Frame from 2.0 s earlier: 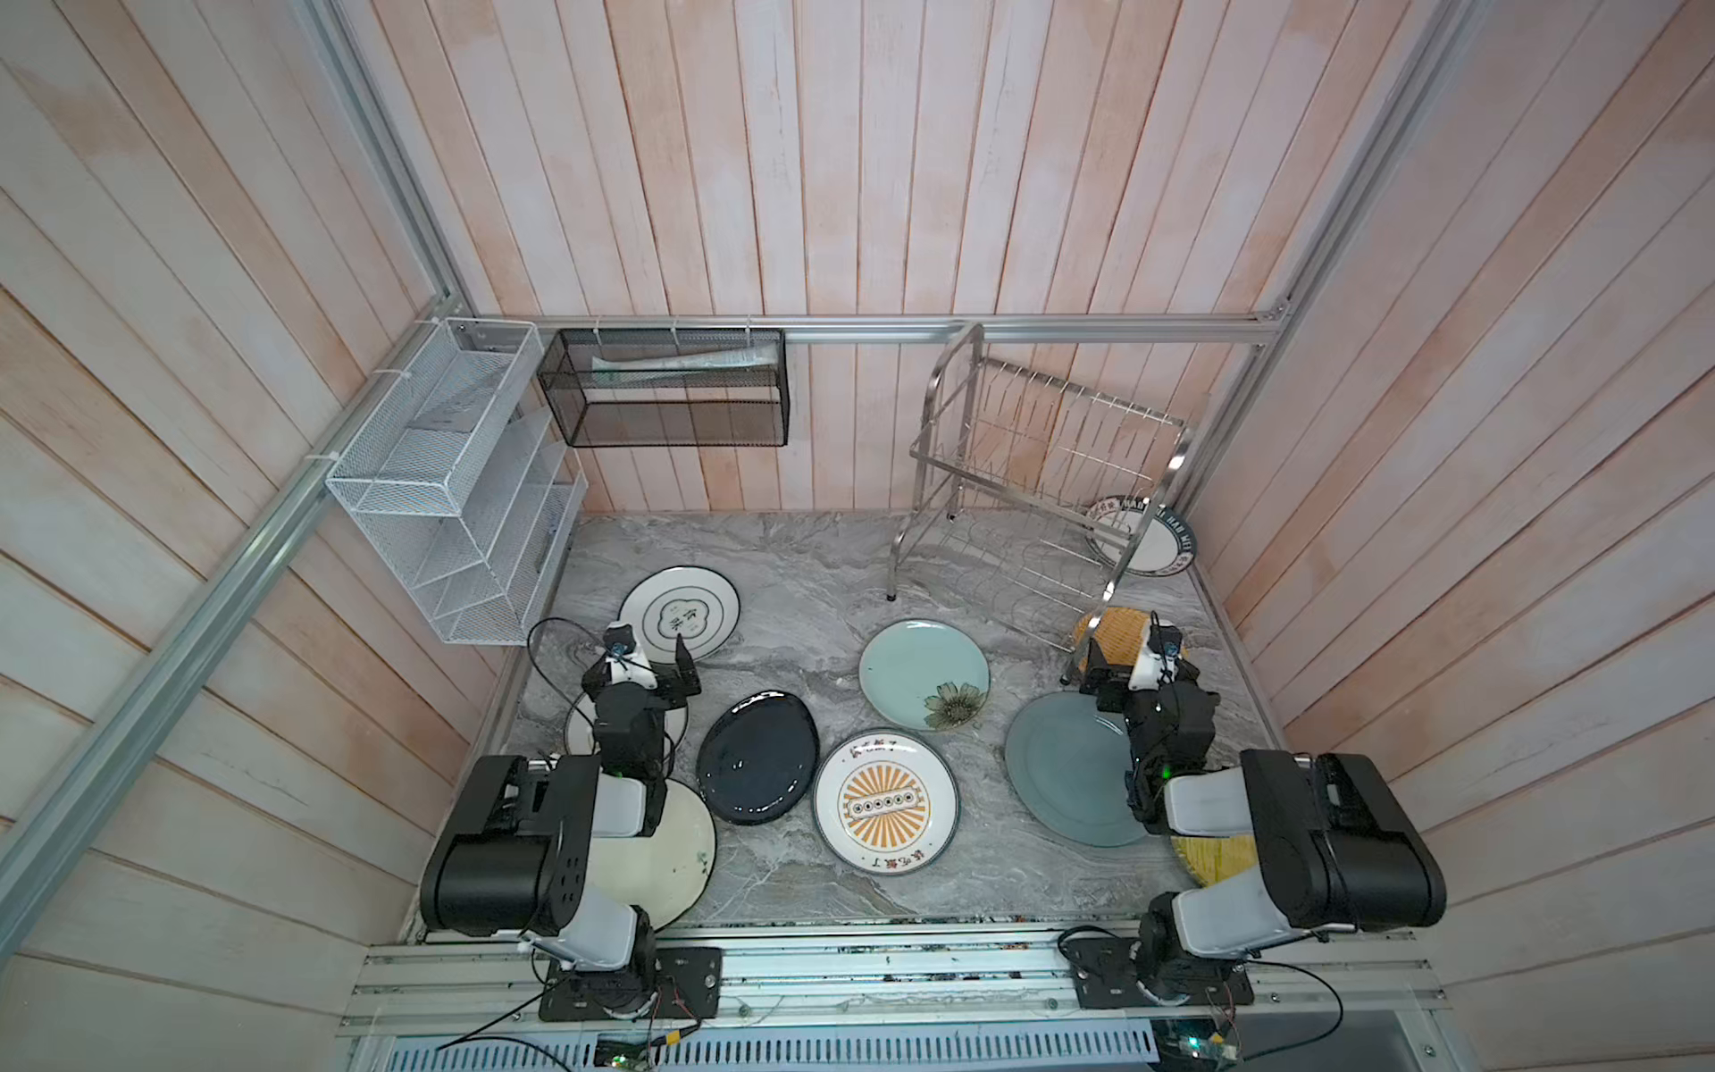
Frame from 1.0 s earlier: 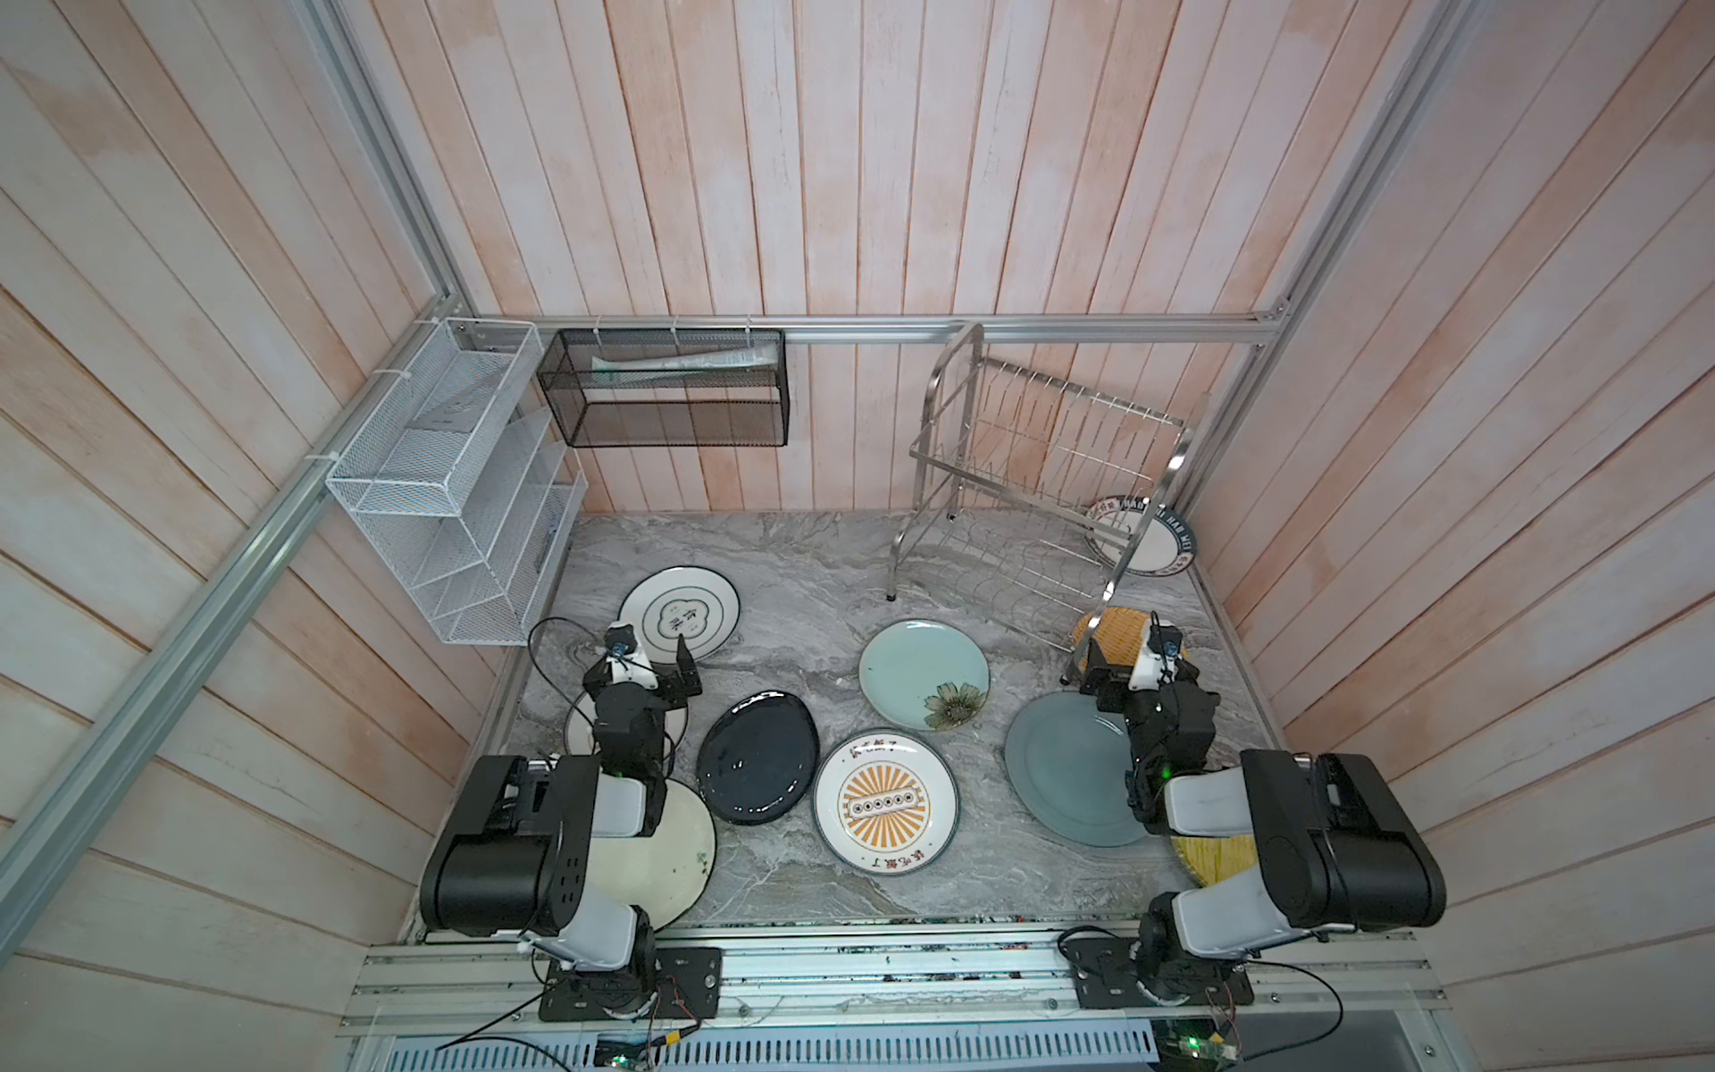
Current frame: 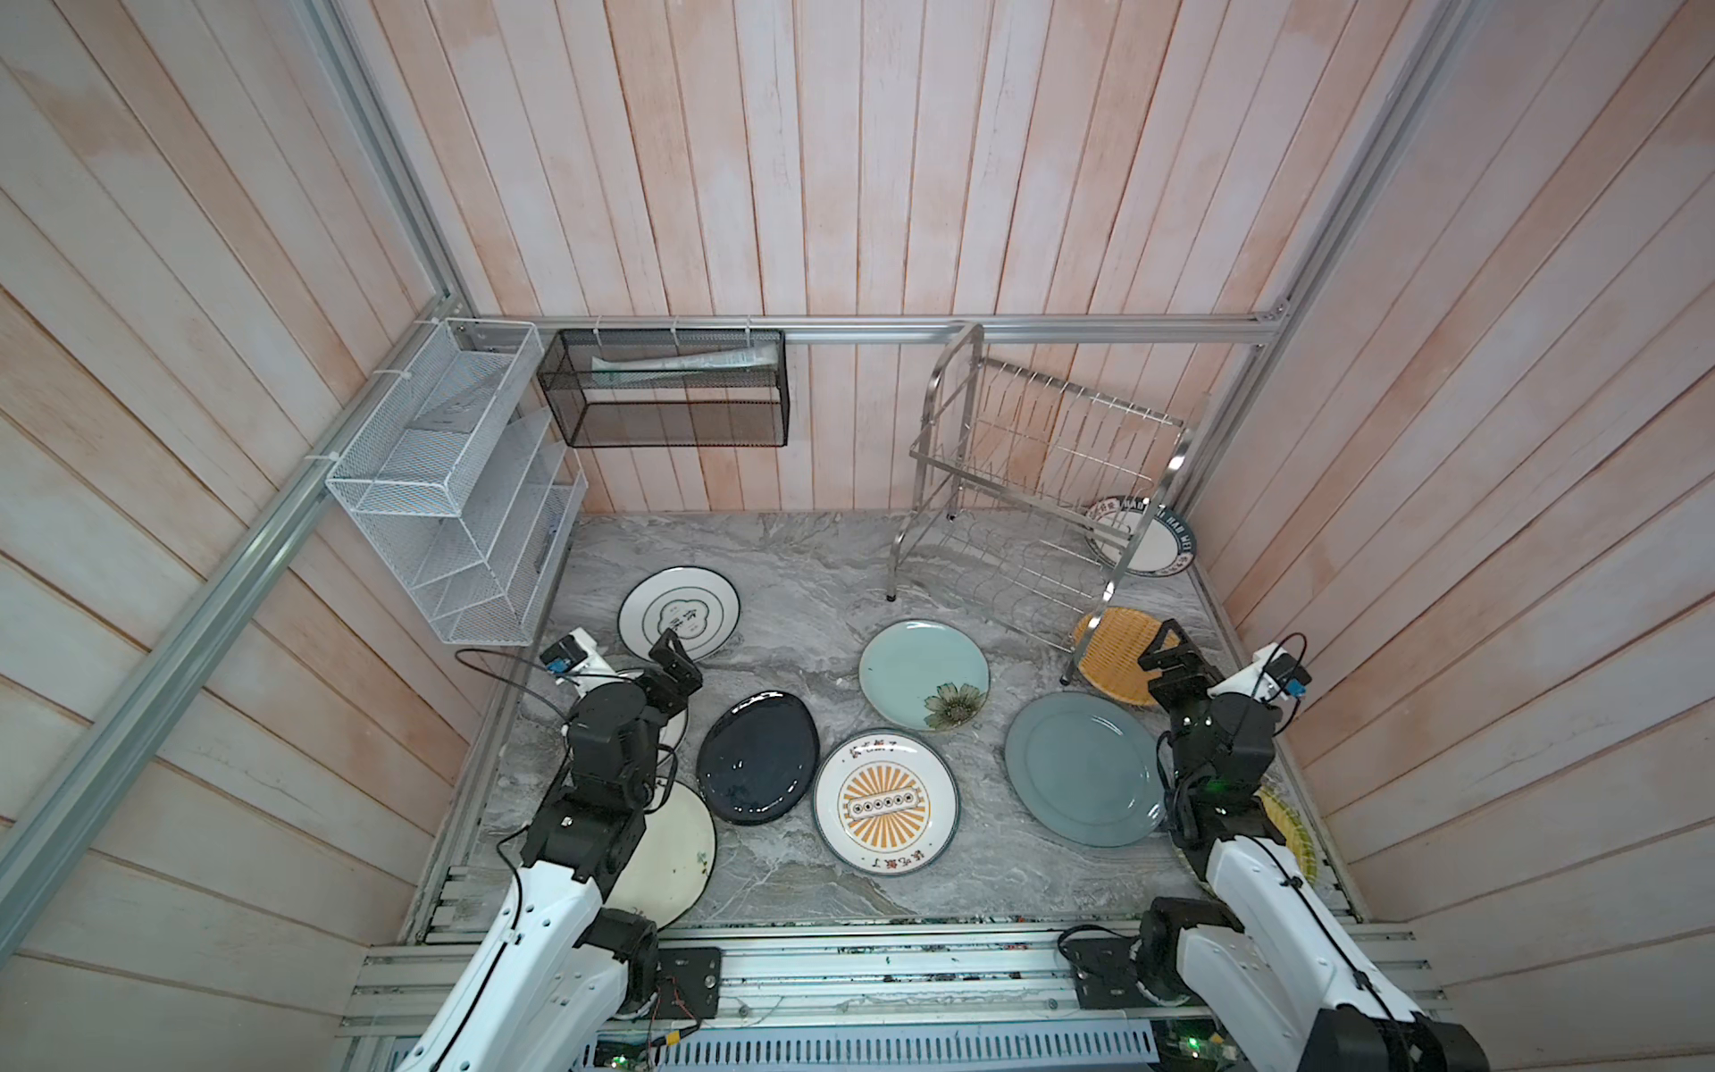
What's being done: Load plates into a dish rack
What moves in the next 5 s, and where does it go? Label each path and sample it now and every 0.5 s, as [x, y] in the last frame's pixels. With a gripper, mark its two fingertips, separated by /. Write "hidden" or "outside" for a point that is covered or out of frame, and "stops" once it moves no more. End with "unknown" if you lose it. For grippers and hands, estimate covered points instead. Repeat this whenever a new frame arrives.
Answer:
white plate with dark rim: [678, 614] [678, 614] [678, 614] [678, 614] [678, 614] [683, 614] [695, 610] [709, 594] [725, 570] [788, 573] [847, 598]
robot's left gripper: [615, 673]/[671, 633] [628, 691]/[668, 642] [611, 647]/[649, 606] [603, 622]/[643, 589] [615, 632]/[651, 602] [633, 633]/[658, 606] [643, 634]/[655, 618] [663, 631]/[663, 629] [658, 589]/[658, 587] [738, 599]/[739, 597] [790, 616]/[791, 614]
robot's right gripper: [1170, 622]/[1209, 667] [1076, 627]/[1120, 654] [979, 643]/[1027, 650] [951, 661]/[995, 659] [943, 663]/[986, 660] [925, 677]/[962, 670] [904, 699]/[936, 687] [908, 693]/[942, 680] [908, 670]/[944, 660] [897, 623]/[928, 628] [887, 609]/[913, 618]

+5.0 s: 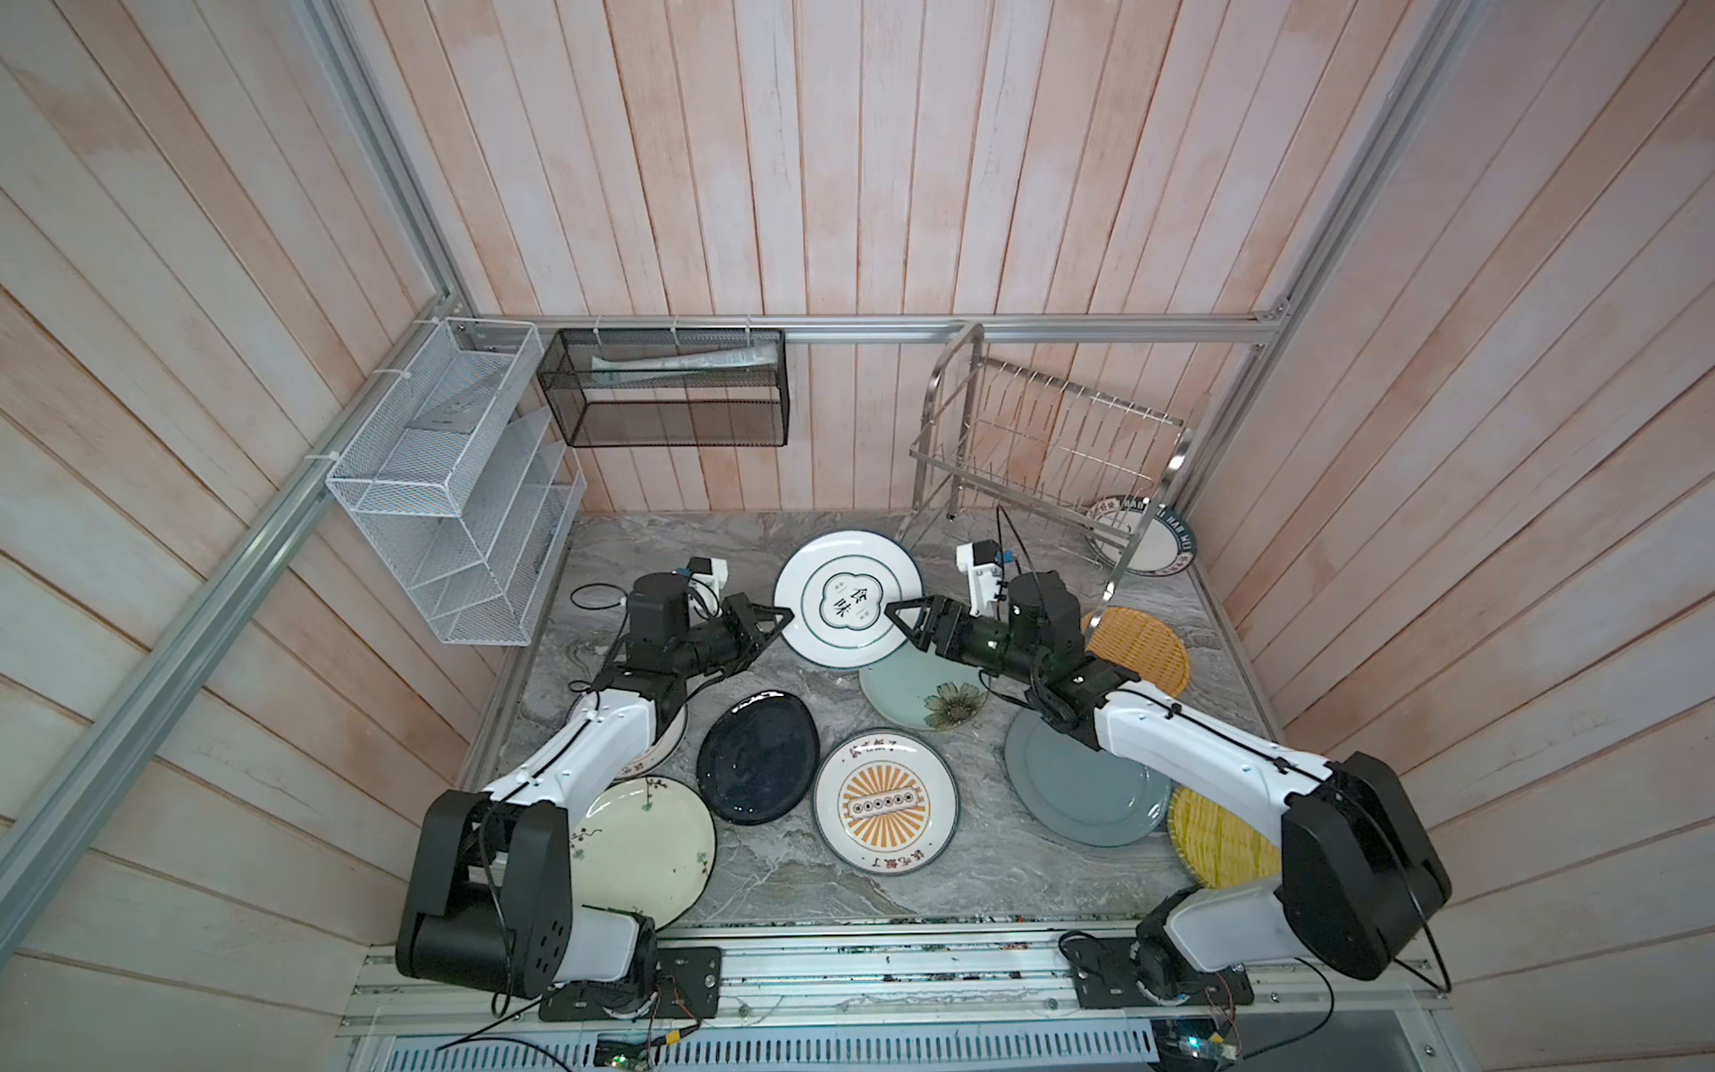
white plate with dark rim: [847, 598] [855, 611] [852, 614] [890, 597] [954, 563] [999, 533] [1017, 531] [1027, 531] [1032, 521] [1052, 475] [1081, 409]
steel dish rack: [1034, 482] [1034, 482] [1034, 482] [1034, 482] [1034, 482] [1034, 482] [1034, 482] [1033, 482] [1011, 486] [984, 490] [962, 494]
robot's left gripper: [790, 616]/[791, 614] [797, 627]/[798, 625] [794, 631]/[796, 629] [794, 634]/[810, 619] [793, 617]/[828, 610] [858, 572]/[890, 584] [881, 529]/[908, 541] [908, 525]/[914, 528] [892, 538]/[899, 540] [845, 556]/[853, 556] [825, 564]/[858, 560]
robot's right gripper: [887, 609]/[913, 618] [893, 608]/[906, 615] [903, 612]/[907, 615] [932, 608]/[935, 610] [1022, 573]/[1025, 575] [1068, 532]/[1072, 534] [1080, 540]/[1084, 541] [1090, 542]/[1093, 543] [1096, 533]/[1099, 534] [1105, 513]/[1109, 515] [1141, 443]/[1146, 445]

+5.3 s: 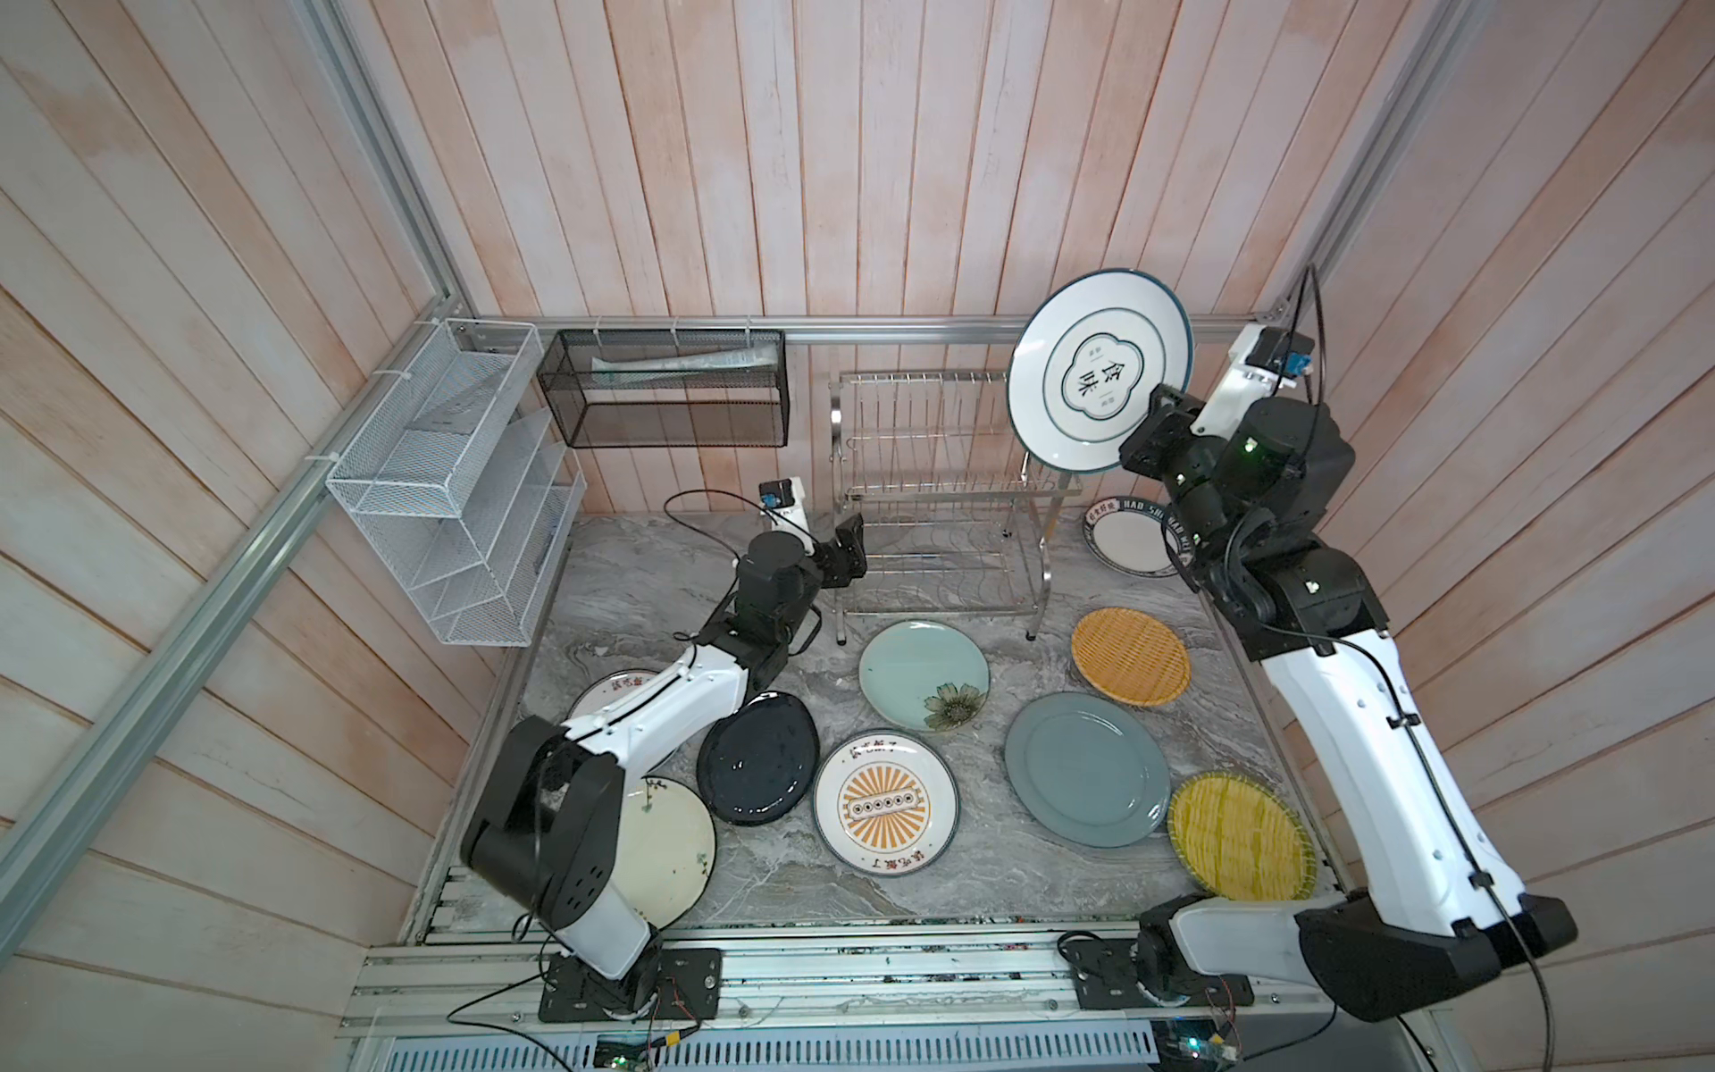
white plate with dark rim: [1099, 370] [1075, 364] [1051, 363] [1035, 380] [1041, 375] [1047, 371] [1046, 379] [1044, 390] stops
robot's left gripper: [804, 523]/[859, 517] [710, 551]/[780, 566] [722, 619]/[788, 653] [732, 622]/[796, 658] stops
robot's right gripper: [1157, 387]/[1163, 389] [1133, 337]/[1139, 338] [1089, 358]/[1095, 358] [1072, 369]/[1078, 368] [1074, 363]/[1080, 362] [1085, 359]/[1091, 358] [1075, 375]/[1081, 375] [1070, 389]/[1076, 389] [1070, 397]/[1075, 397] [1052, 403]/[1088, 401] [1040, 387]/[1104, 385]

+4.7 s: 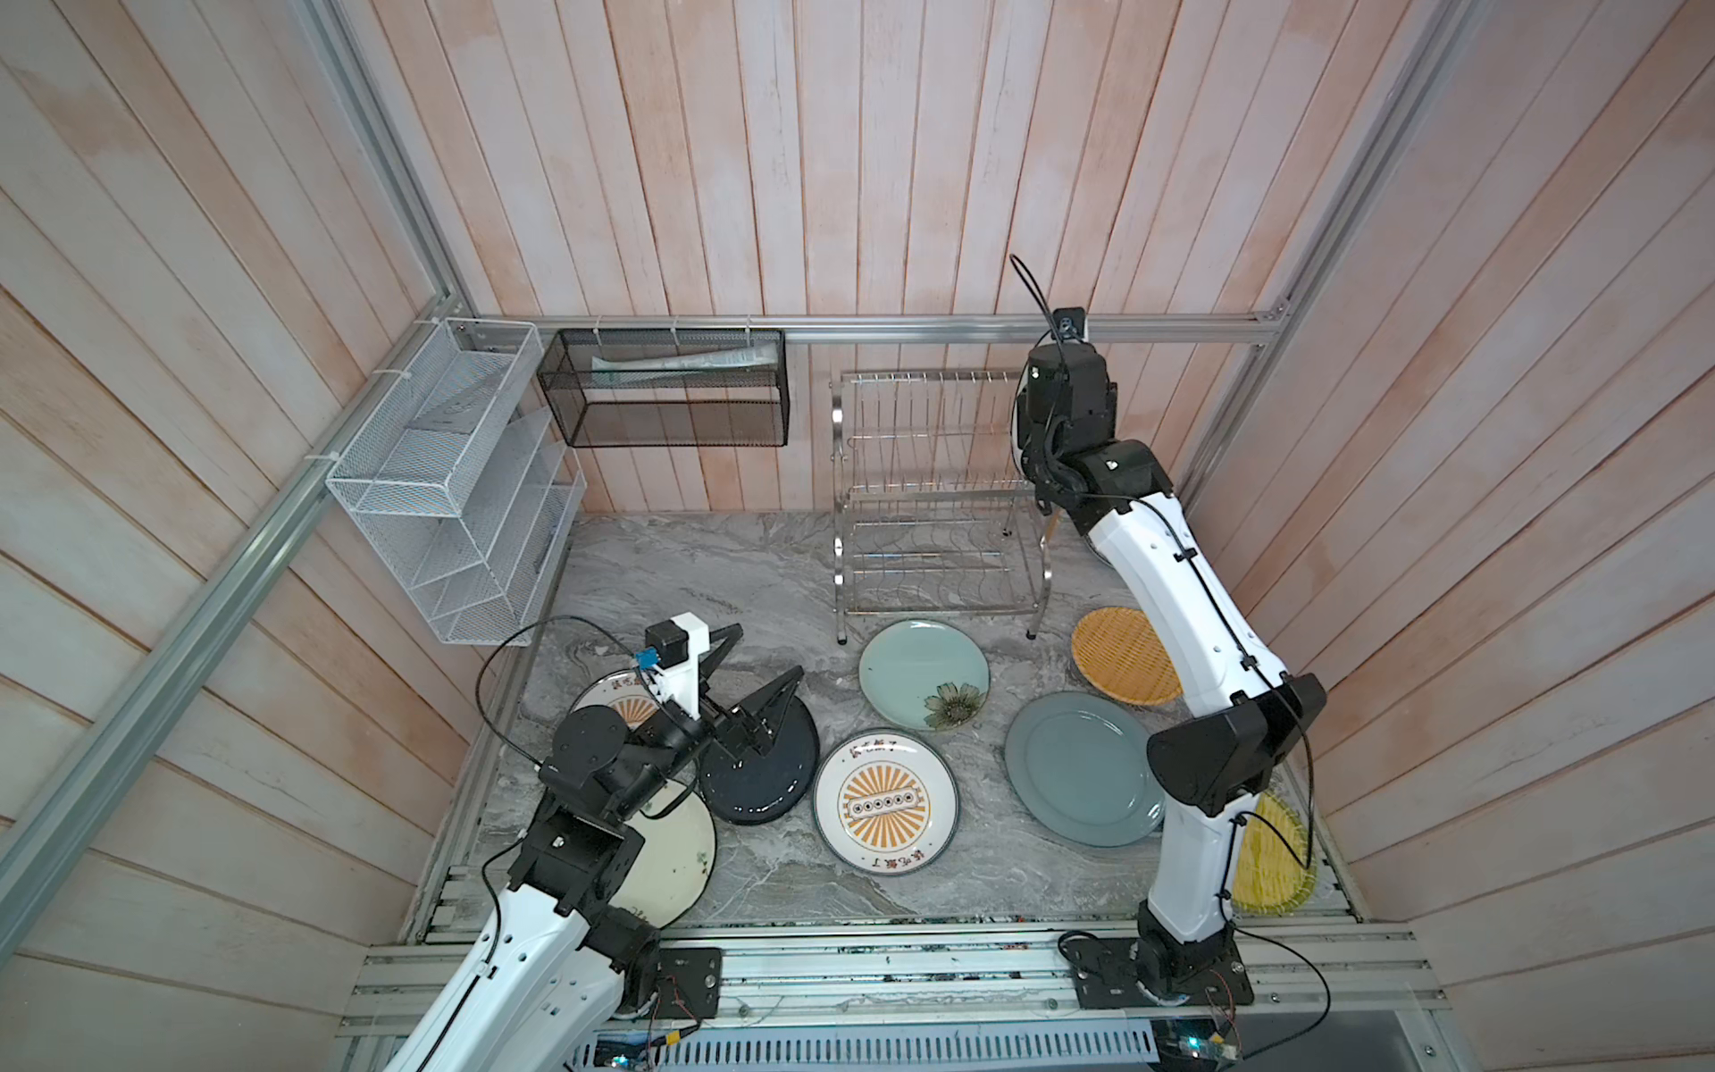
orange sunburst plate: [624, 724] [624, 724] [624, 724] [624, 724] [624, 724] [624, 724] [624, 724] [637, 714] [669, 691] [681, 683] [713, 662]
robot's left gripper: [742, 628]/[800, 669] [740, 629]/[799, 669] [709, 654]/[773, 667] [660, 722]/[718, 691] [591, 750]/[619, 693] [557, 752]/[593, 698] [552, 760]/[586, 711] [588, 736]/[617, 697] [625, 715]/[641, 688] [640, 713]/[643, 705] [636, 685]/[636, 683]
robot's right gripper: [1049, 392]/[1097, 390] [1047, 387]/[1129, 386] [1016, 477]/[1099, 471] [913, 639]/[970, 615] [887, 695]/[933, 662] [872, 710]/[912, 674] stops

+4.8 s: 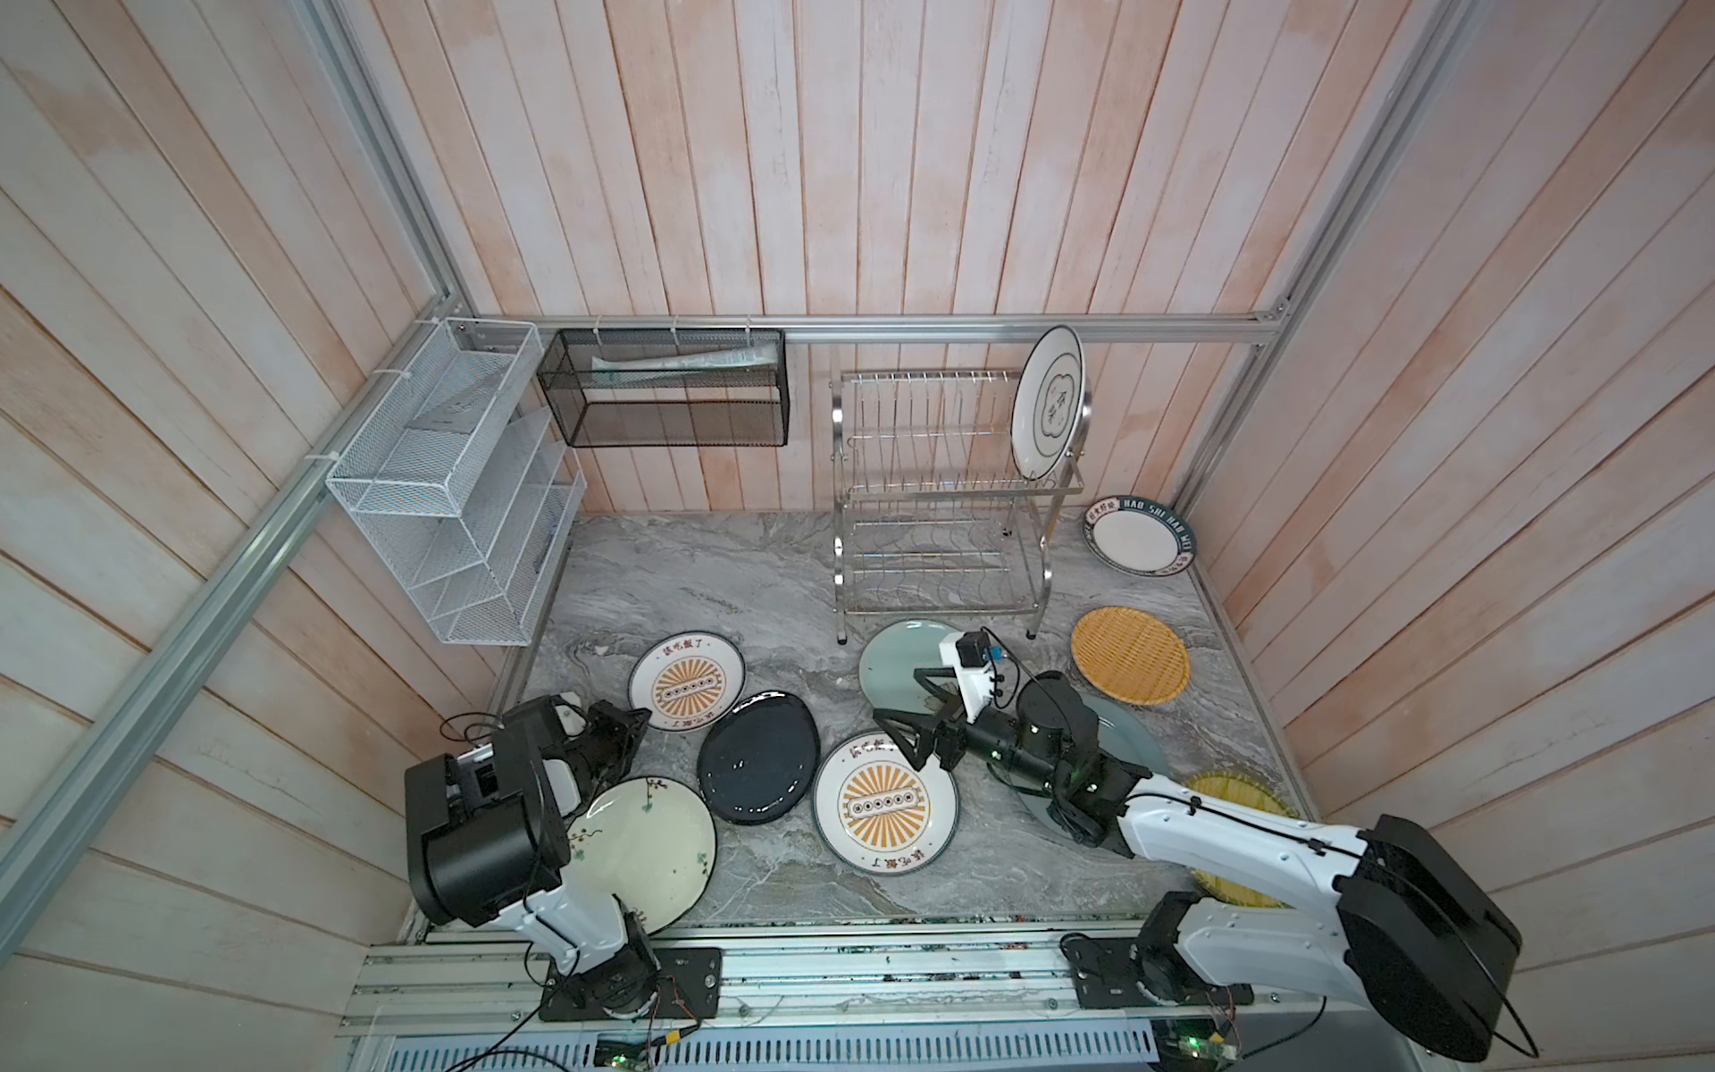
orange sunburst plate: [686, 681] [753, 633] [811, 596] [836, 600] [861, 605] [866, 608] [887, 601] [927, 520] [978, 410] [1007, 365] [1020, 357]
robot's left gripper: [648, 713]/[649, 711] [632, 631]/[633, 630] [775, 618]/[775, 617] [813, 606]/[814, 605] [806, 613]/[807, 612] [805, 614]/[806, 614] [783, 608]/[797, 595] [752, 588]/[769, 590] [718, 613]/[760, 639] [715, 645]/[763, 673] [723, 647]/[765, 679]
robot's right gripper: [876, 713]/[914, 675] [884, 703]/[921, 664] [898, 652]/[930, 636] [918, 615]/[940, 619] [918, 611]/[928, 615] [916, 607]/[918, 608] [928, 607]/[931, 608] [981, 537]/[985, 538] [1026, 421]/[1031, 422] [1070, 340]/[1076, 340] [1051, 350]/[1057, 350]

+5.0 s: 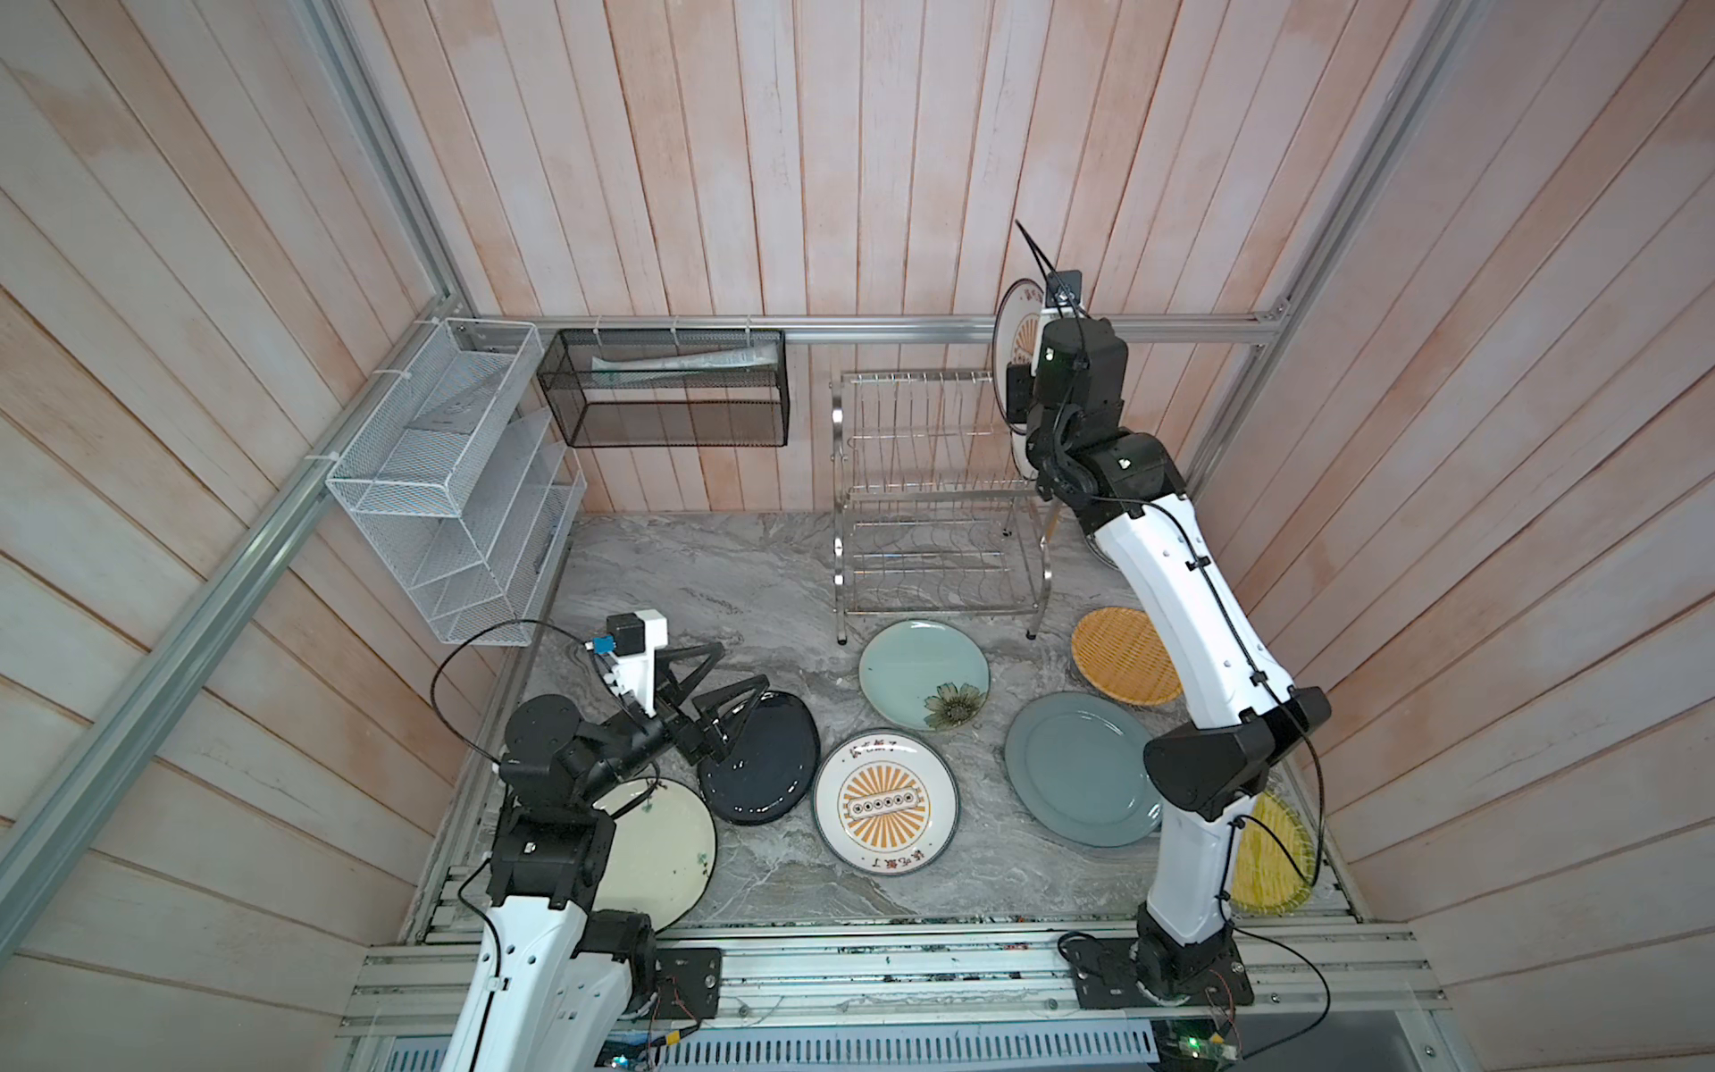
orange sunburst plate: [1021, 356] [1024, 383] [1024, 399] [1024, 406] stops
robot's left gripper: [723, 647]/[765, 679] [726, 647]/[767, 680] [727, 647]/[767, 681] [727, 647]/[767, 682] [726, 647]/[766, 683] [726, 647]/[765, 683] [726, 647]/[765, 683] [725, 647]/[765, 683] [724, 647]/[764, 680] [730, 663]/[770, 671] [741, 765]/[776, 735]
robot's right gripper: [1053, 350]/[1058, 350] [1046, 368]/[1052, 367] [1045, 379]/[1050, 378] [1041, 390]/[1046, 390] [1040, 399]/[1044, 398] [1038, 401]/[1043, 400] [1034, 397]/[1053, 395] [1024, 399]/[1058, 395] [1017, 386]/[1063, 382] [992, 445]/[1069, 436] [947, 600]/[1022, 583]

